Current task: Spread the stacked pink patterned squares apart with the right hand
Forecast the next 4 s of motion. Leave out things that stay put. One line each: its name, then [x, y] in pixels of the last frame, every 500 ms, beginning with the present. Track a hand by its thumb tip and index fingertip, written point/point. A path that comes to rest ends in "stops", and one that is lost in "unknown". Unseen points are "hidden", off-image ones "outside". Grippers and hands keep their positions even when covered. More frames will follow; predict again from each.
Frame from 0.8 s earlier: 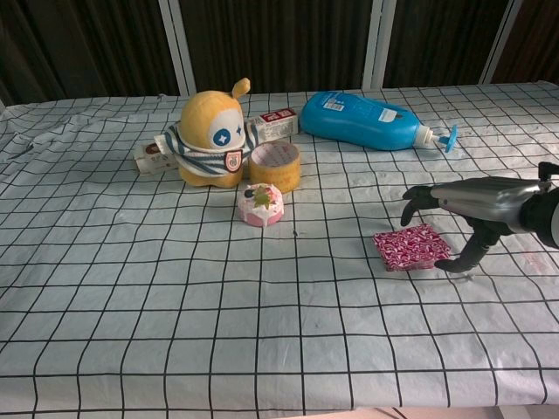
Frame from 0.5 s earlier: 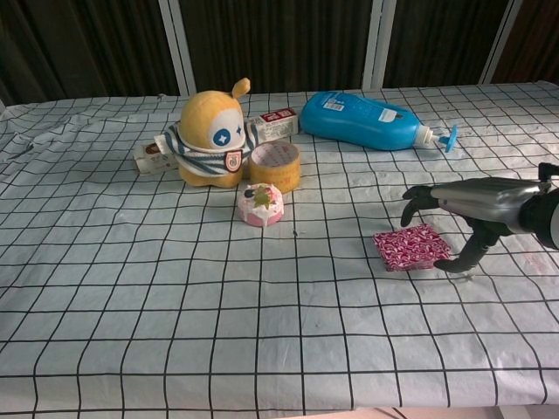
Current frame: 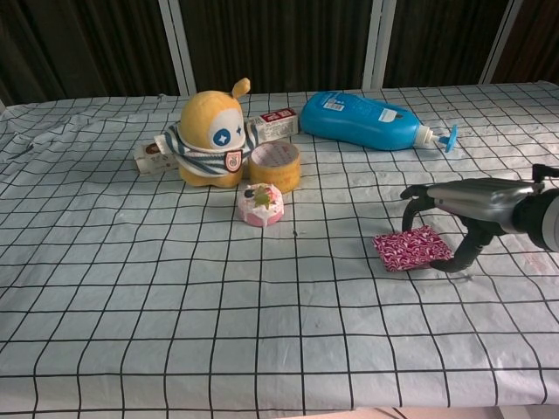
pink patterned card: [412, 247] [417, 233] [460, 203] [459, 216] stops
pink patterned card: [413, 250] [413, 250] [413, 250] [413, 250] [413, 250] [413, 250] [414, 250] [415, 238] [447, 277]
right robot hand: [430, 264]/[406, 232] [434, 251]/[411, 219] [476, 220]/[458, 190] [488, 230]/[455, 176] [451, 254]/[418, 208] [435, 266]/[406, 229] [432, 266]/[407, 234] [434, 256]/[409, 223] [474, 296]/[435, 255]

